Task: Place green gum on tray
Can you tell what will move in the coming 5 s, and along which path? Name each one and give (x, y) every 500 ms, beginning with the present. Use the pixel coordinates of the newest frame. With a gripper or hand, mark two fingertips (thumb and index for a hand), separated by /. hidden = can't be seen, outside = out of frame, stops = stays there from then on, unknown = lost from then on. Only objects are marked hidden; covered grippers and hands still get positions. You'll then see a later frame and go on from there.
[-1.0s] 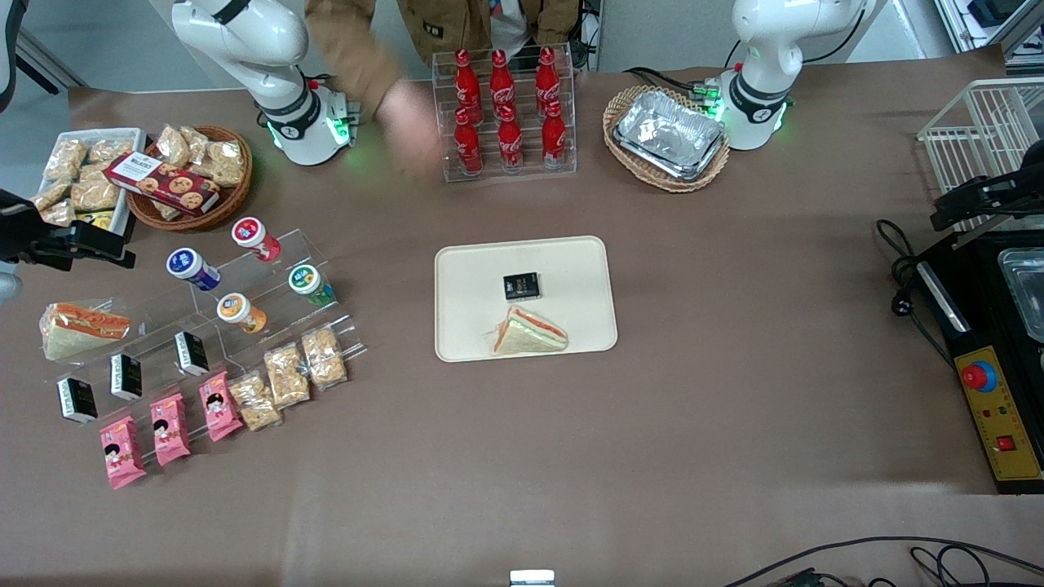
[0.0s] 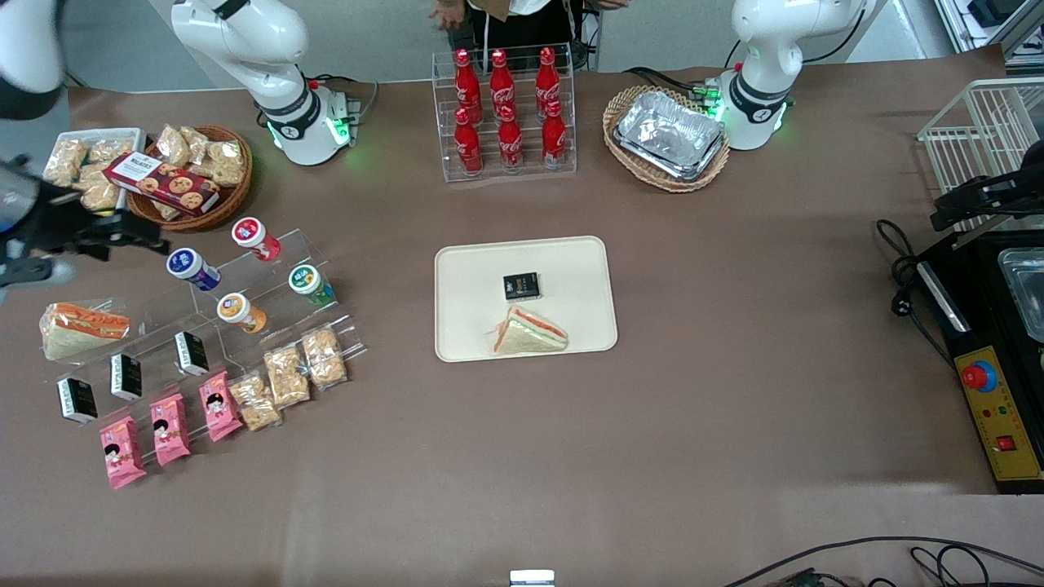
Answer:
green gum bottle with white lid: (310, 285) (310, 285) (310, 285) (310, 285) (307, 284) (266, 273) (273, 255) (303, 234) (394, 253) (449, 268) (449, 271)
left gripper: (168, 249)/(160, 232) (220, 264)/(218, 245) (271, 278)/(275, 259) (319, 292)/(329, 272) (307, 289)/(316, 268) (265, 276)/(272, 254) (273, 258)/(278, 235) (304, 236)/(309, 213) (396, 254)/(406, 233) (443, 275)/(459, 252) (428, 290)/(446, 262)
human hand on the left: (458, 21)/(445, 29) (451, 20)/(436, 23) (444, 18)/(426, 16) (437, 16)/(418, 10) (434, 15)/(418, 12) (436, 16)/(420, 16) (438, 13)/(424, 14) stops

